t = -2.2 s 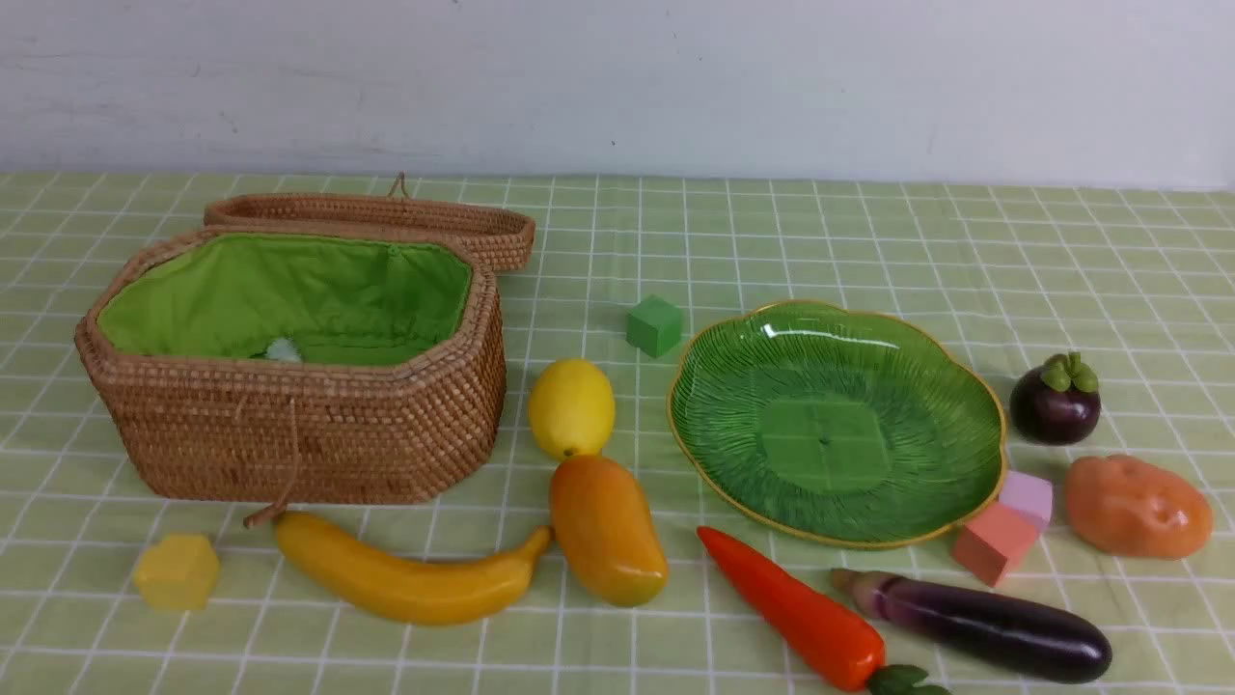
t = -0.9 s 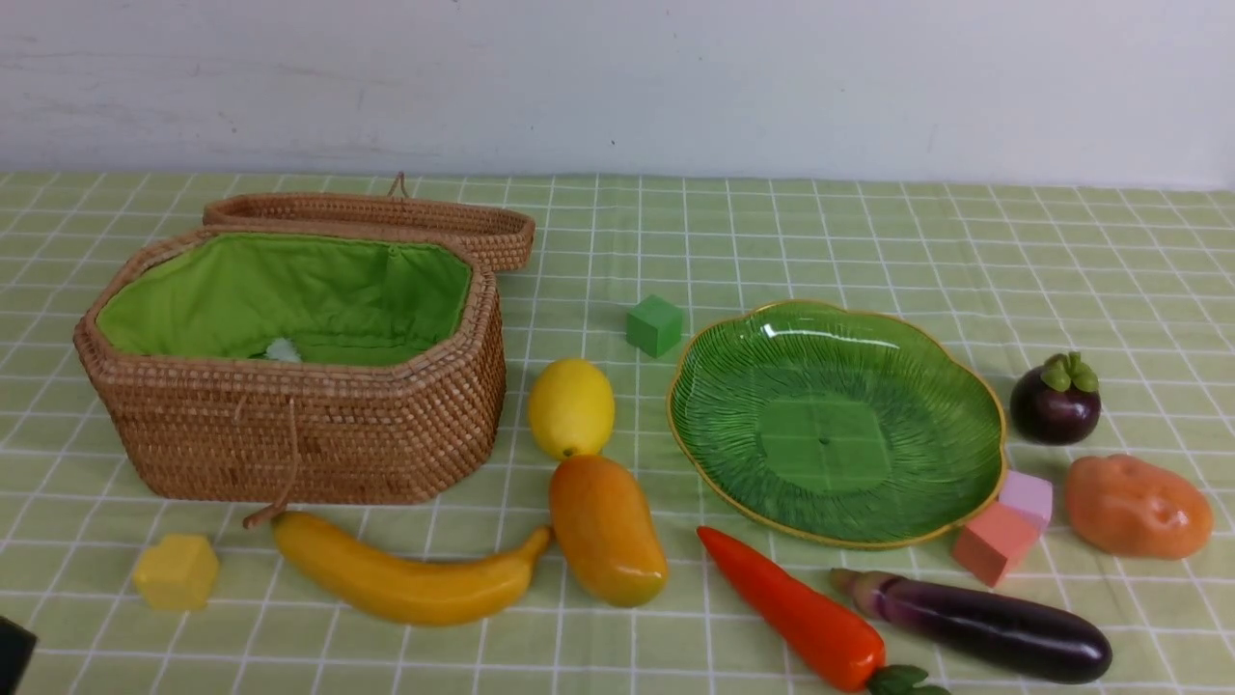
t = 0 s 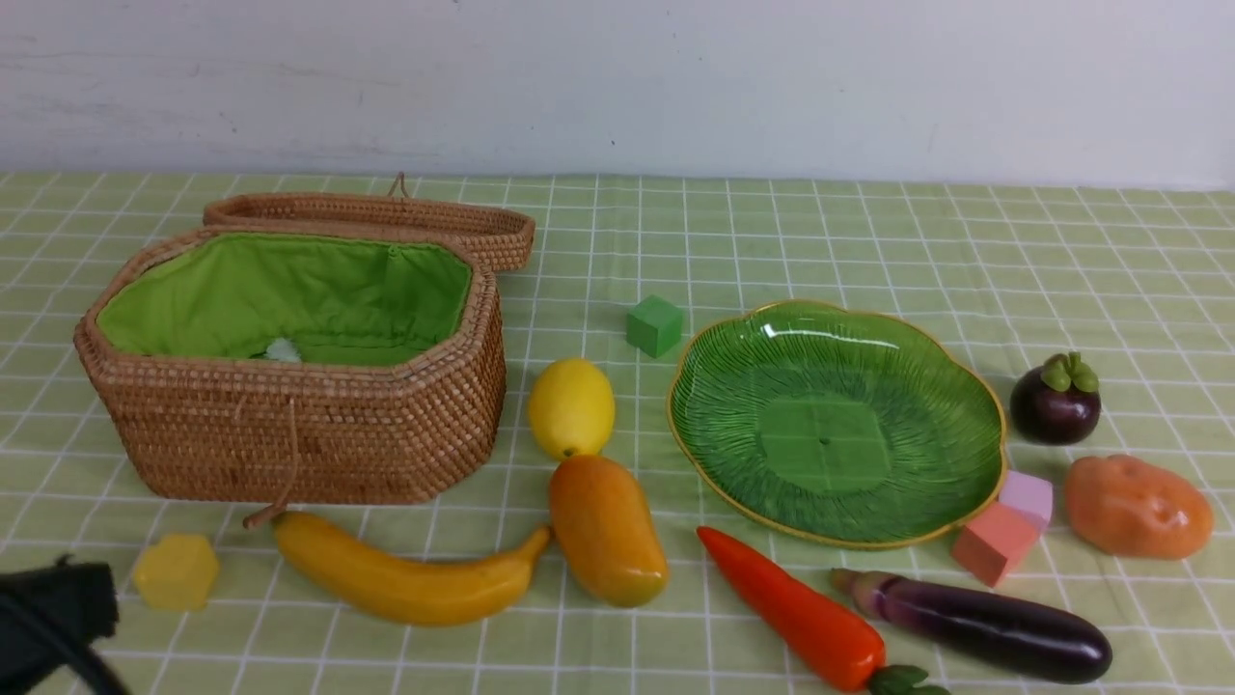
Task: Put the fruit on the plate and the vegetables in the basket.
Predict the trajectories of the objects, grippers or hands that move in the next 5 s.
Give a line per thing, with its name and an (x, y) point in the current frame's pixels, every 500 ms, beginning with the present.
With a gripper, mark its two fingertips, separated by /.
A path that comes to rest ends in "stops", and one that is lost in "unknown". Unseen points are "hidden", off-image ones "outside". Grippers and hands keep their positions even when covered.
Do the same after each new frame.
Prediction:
yellow banana: (411, 577) (411, 577) (411, 577) (411, 577) (411, 577) (411, 579) (411, 585) (362, 615) (405, 507) (675, 395) (841, 415)
robot's left gripper: (93, 585)/(93, 585) (200, 683)/(200, 683) (272, 687)/(272, 688) outside (400, 585)/(413, 670) (435, 546)/(444, 621) (444, 581)/(448, 647) (389, 638)/(390, 693) (422, 544)/(444, 605) (746, 368)/(775, 422) (895, 374)/(929, 410)

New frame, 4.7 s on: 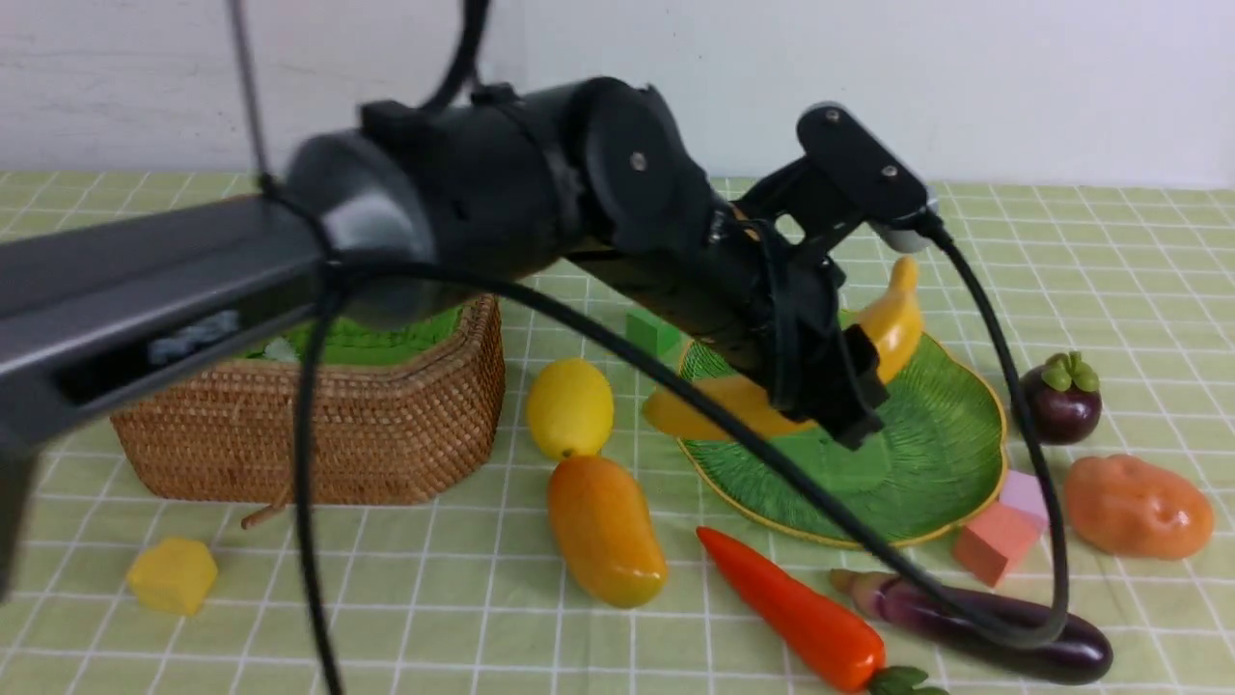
yellow banana: (801, 378) (861, 434) (879, 454) (858, 445) (857, 444) (857, 444) (857, 444) (857, 444) (857, 444) (855, 455) (857, 459)
orange mango: (606, 529) (606, 529) (606, 529) (606, 529) (606, 529) (606, 529) (590, 525) (580, 498) (826, 332) (814, 394) (820, 394)
robot's left gripper: (837, 361)/(870, 404) (884, 376)/(934, 428) (858, 322)/(892, 342) (660, 307)/(660, 307) (560, 536)/(588, 547) (572, 525)/(679, 541) (556, 541)/(644, 559) (538, 522)/(618, 546) (778, 346)/(854, 383) (791, 365)/(866, 409) (760, 349)/(794, 363)

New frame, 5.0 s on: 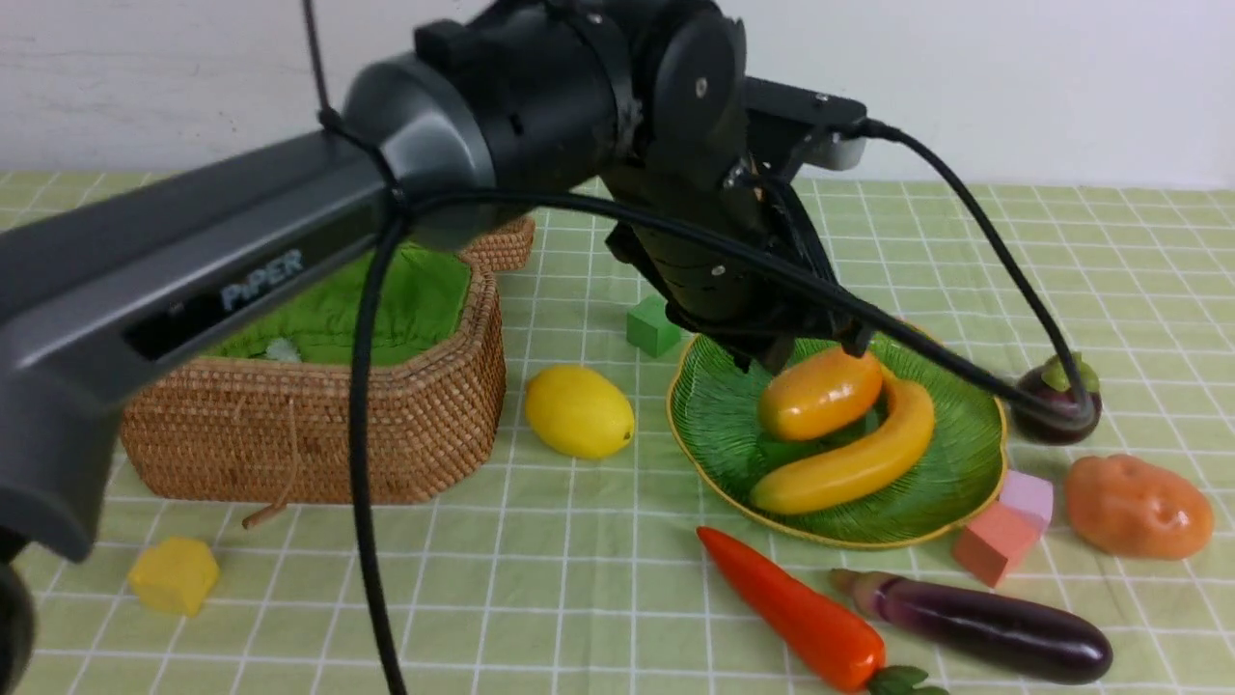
yellow lemon: (579, 411) (579, 411) (584, 409) (592, 405) (601, 401) (597, 384) (585, 359) (743, 386) stops
robot's left gripper: (757, 352)/(781, 362) (642, 411)/(680, 425) (546, 400)/(637, 398) (554, 395)/(635, 401) (569, 372)/(647, 392) (572, 385)/(643, 410) (550, 341)/(622, 367) (716, 358)/(789, 381) (714, 336)/(802, 360) (716, 153)/(716, 153) (397, 309)/(397, 309)
robot's right gripper: outside outside outside outside outside outside outside outside outside outside (1203, 503)/(1222, 488)

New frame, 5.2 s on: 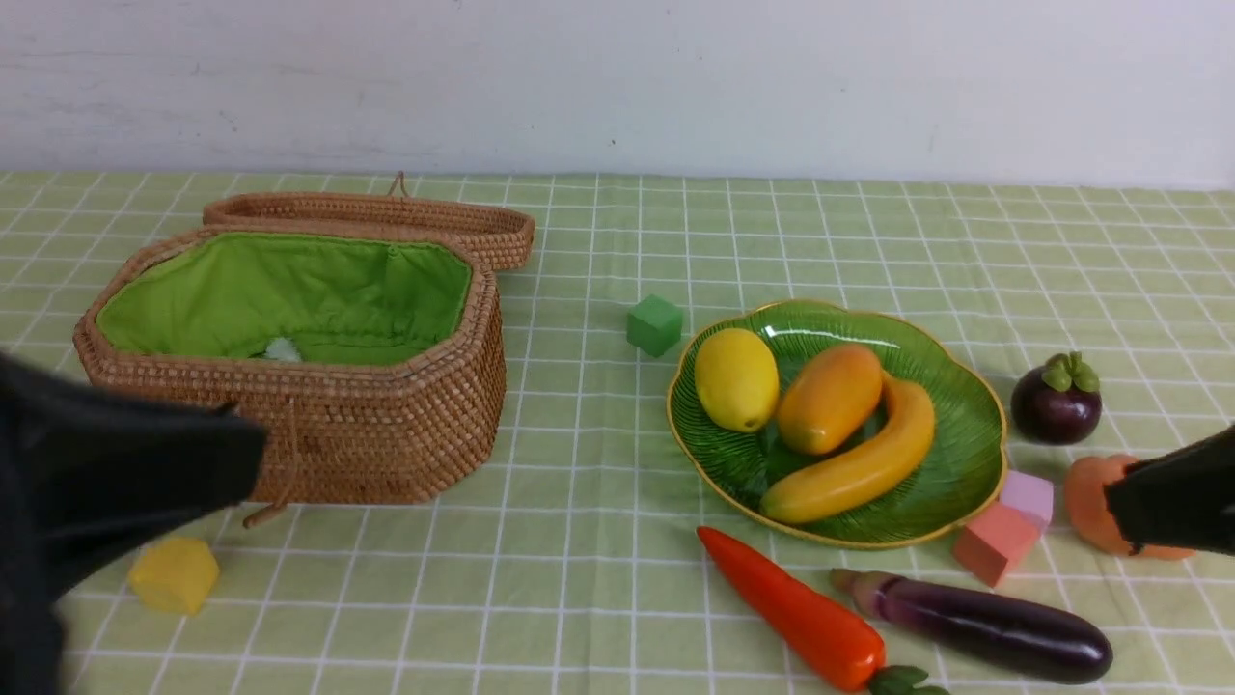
orange carrot with green leaves: (810, 618) (810, 618) (810, 618) (809, 620) (808, 623) (773, 570) (671, 446) (319, 169) (308, 318) (314, 361) (315, 363)
robot's left gripper: (255, 459)/(256, 459) (115, 608)/(115, 608) (127, 619)/(127, 619) (135, 614)/(135, 614) (136, 630)/(136, 631) (136, 630)/(136, 631) (87, 526)/(87, 526) outside outside outside (154, 666)/(154, 666)
robot's right gripper: (1114, 512)/(1132, 500) (866, 612)/(883, 599) (819, 645)/(866, 604) (787, 658)/(832, 611) (787, 669)/(826, 629) (794, 678)/(835, 638) (620, 441)/(673, 416) (270, 183)/(323, 145) (264, 254)/(334, 191) (399, 213)/(429, 192) (781, 215)/(781, 214)

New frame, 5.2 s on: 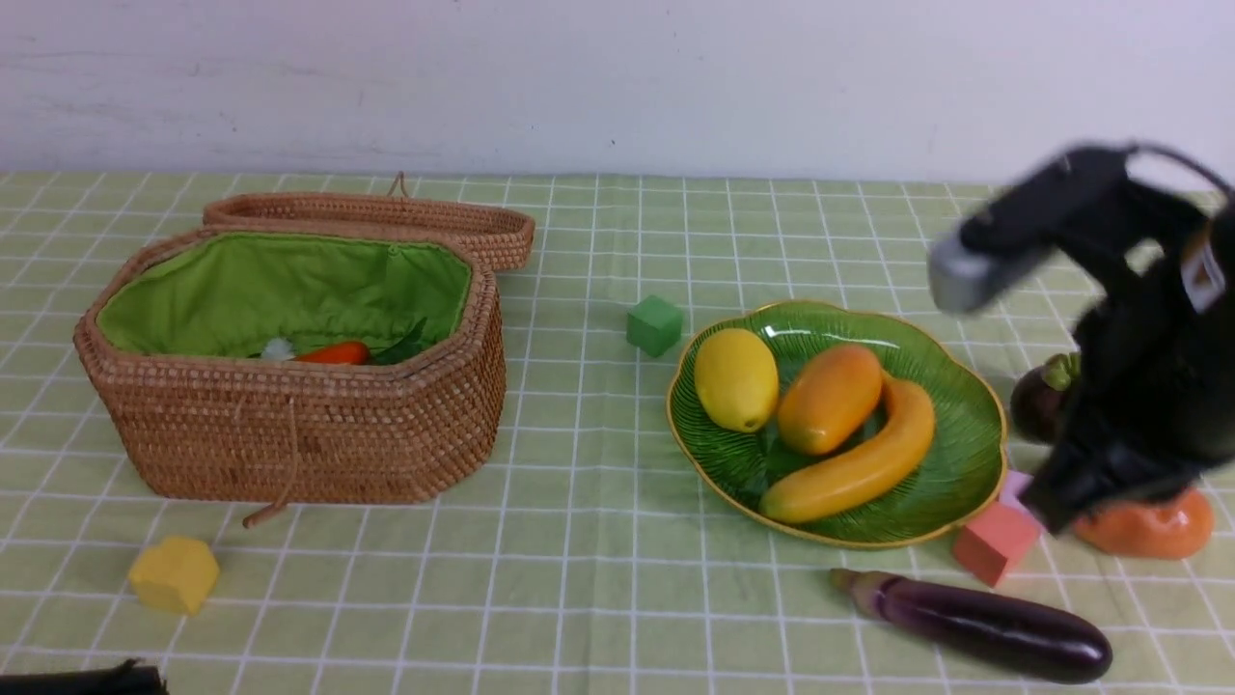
purple eggplant: (980, 625) (980, 625) (972, 634) (970, 649) (833, 526) (521, 251) (347, 173) (307, 208) hidden hidden hidden
robot's left gripper: outside outside outside outside (156, 662)/(158, 666) outside outside outside outside (26, 457)/(26, 457) (145, 639)/(145, 639)
robot's right gripper: (1051, 485)/(1057, 480) (1017, 649)/(1063, 577) (992, 692)/(1024, 635) outside/(1028, 685) outside/(959, 642) (494, 282)/(547, 240) (346, 244)/(394, 205) (313, 273)/(376, 221) (412, 267)/(450, 233) (706, 93)/(706, 93) (1179, 430)/(1182, 430)

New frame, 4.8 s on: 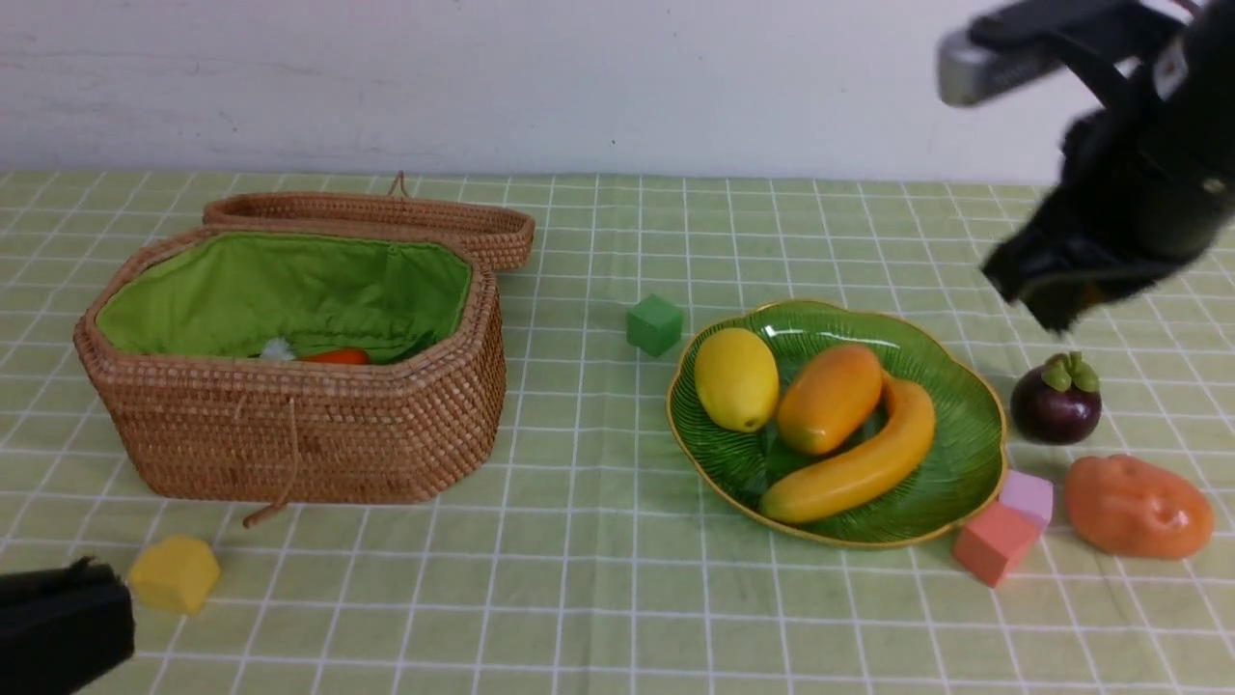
orange-brown potato: (1137, 506) (1137, 506) (1139, 506) (1150, 506) (1081, 449) (581, 164) (415, 236) (382, 336) stops
robot's left gripper: (123, 602)/(123, 603) (148, 658)/(148, 658) outside outside (147, 689)/(147, 690) outside outside outside outside (162, 678)/(162, 679) outside
robot's right gripper: (1033, 304)/(1034, 304) (1162, 469)/(1207, 454) (1109, 533)/(1157, 470) (1096, 558)/(1139, 503) (1077, 511)/(1172, 494) (487, 198)/(582, 163) (267, 218)/(349, 167) (270, 240)/(354, 184) (517, 198)/(526, 189) (1020, 188)/(1021, 188) (1077, 371)/(1153, 389)

